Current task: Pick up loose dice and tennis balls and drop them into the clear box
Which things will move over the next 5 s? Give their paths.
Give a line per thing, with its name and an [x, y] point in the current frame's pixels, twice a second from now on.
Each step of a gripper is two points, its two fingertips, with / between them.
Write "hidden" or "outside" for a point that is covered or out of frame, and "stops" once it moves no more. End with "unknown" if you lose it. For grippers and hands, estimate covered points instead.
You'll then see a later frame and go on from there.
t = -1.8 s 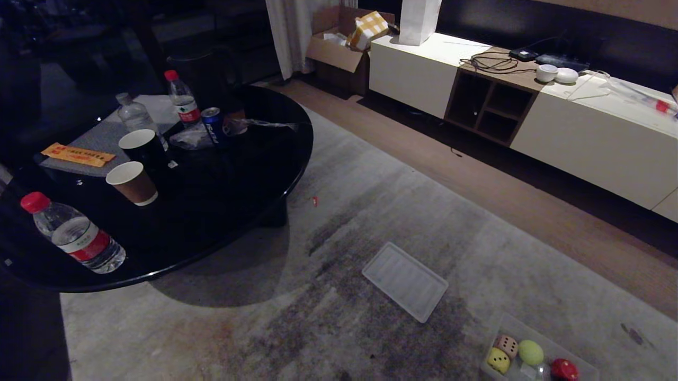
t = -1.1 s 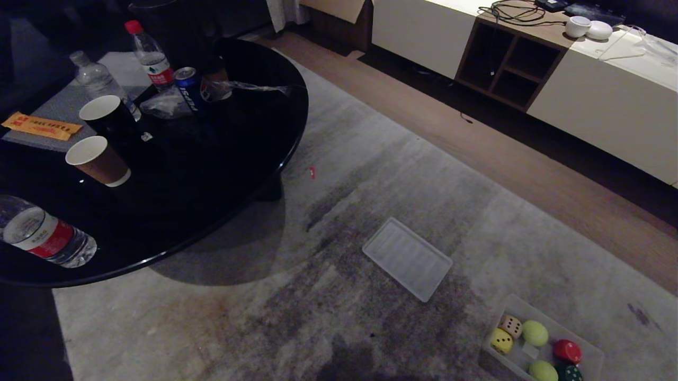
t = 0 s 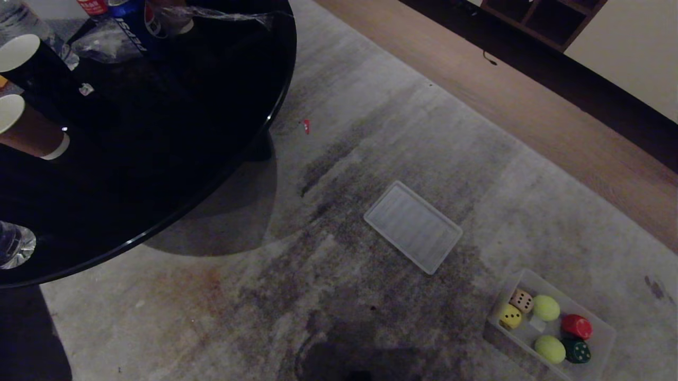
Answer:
translucent plastic lid: [413, 226] [417, 212] [422, 197] [429, 181] [437, 166] [444, 153] stops
right gripper: outside outside outside outside outside outside outside outside [531, 203]/[534, 209] [498, 193]/[494, 198] [493, 189]/[488, 195]

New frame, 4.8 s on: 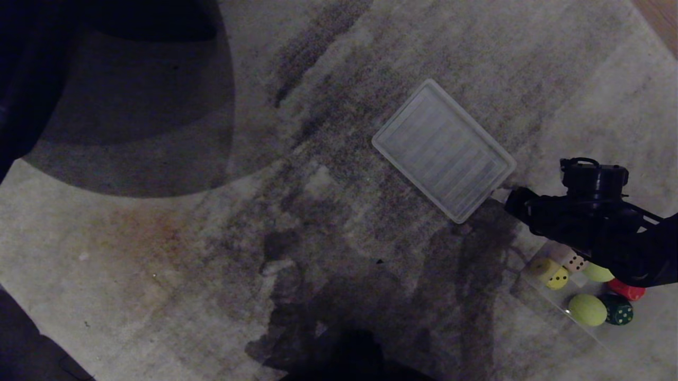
translucent plastic lid: [444, 151] [440, 149] [437, 148] [438, 148] [439, 165] [452, 181] [496, 219] [550, 340] hidden hidden hidden
right gripper: [495, 192]/[490, 197] [492, 185]/[488, 191] [491, 177]/[487, 184] [486, 180]/[482, 184] [487, 189]/[484, 190] [506, 203]/[505, 205] [572, 234]/[573, 237] [643, 347]/[644, 351] outside outside outside

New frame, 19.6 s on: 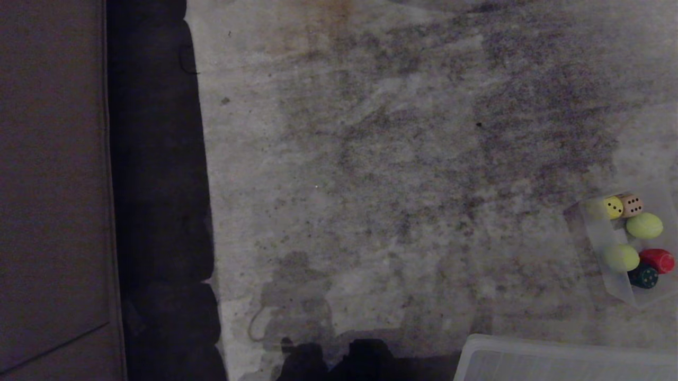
translucent plastic lid: hidden hidden [581, 379] [597, 342] [599, 219] [631, 196] [668, 189] [670, 214] [672, 231] [674, 245] [676, 260]

